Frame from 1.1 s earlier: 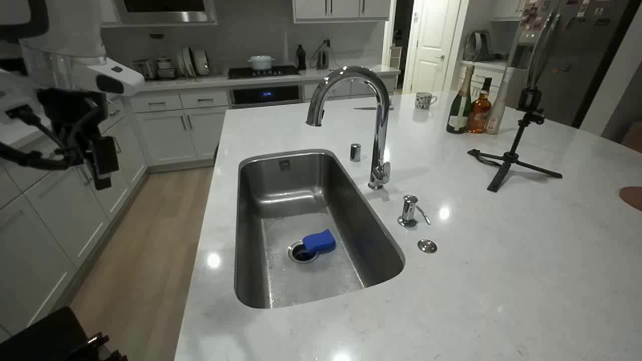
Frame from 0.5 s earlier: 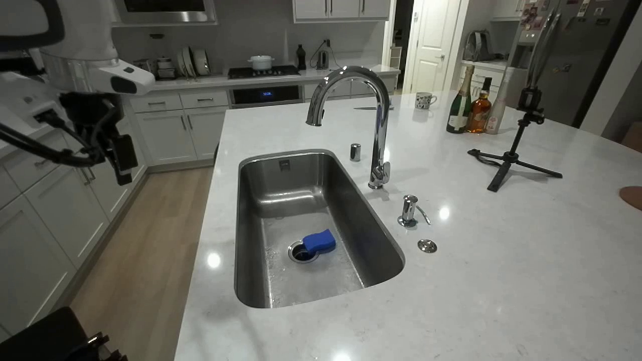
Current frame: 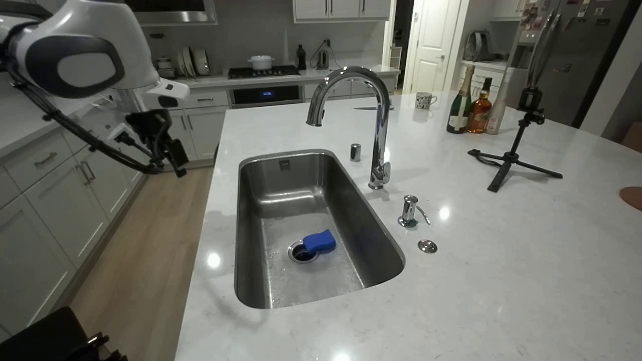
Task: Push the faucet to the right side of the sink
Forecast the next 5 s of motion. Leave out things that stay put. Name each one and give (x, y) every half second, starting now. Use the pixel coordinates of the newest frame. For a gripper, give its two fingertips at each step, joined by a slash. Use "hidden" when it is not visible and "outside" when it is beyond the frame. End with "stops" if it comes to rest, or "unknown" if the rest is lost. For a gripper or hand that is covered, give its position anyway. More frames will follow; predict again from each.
gripper: (183, 175)/(161, 161) (214, 151)/(195, 139) (243, 129)/(225, 120) (267, 113)/(251, 105) (279, 99)/(264, 93) (293, 98)/(279, 92) (306, 100)/(297, 96) (313, 104)/(312, 104) (319, 104)/(319, 104) (322, 108)/(322, 108) (331, 117)/(331, 117)

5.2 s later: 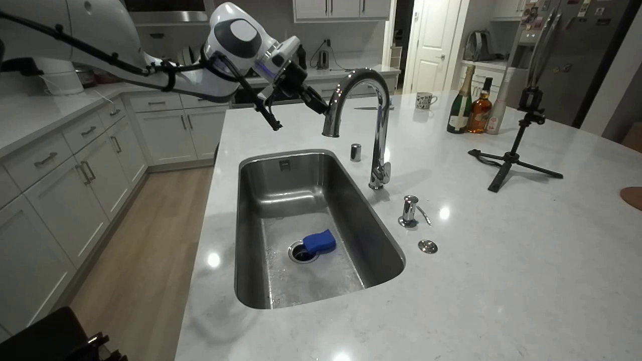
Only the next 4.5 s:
chrome gooseneck faucet: (361, 120) (366, 122) (370, 123) (374, 124) (378, 125) (380, 126) stops
gripper: (335, 119)/(335, 119) (346, 122)/(346, 122) (355, 125)/(355, 125) (362, 126)/(362, 126) (369, 127)/(368, 127) (380, 133)/(380, 133) (396, 140)/(396, 137) (376, 143)/(376, 132) (312, 145)/(309, 132) (255, 151)/(250, 137)

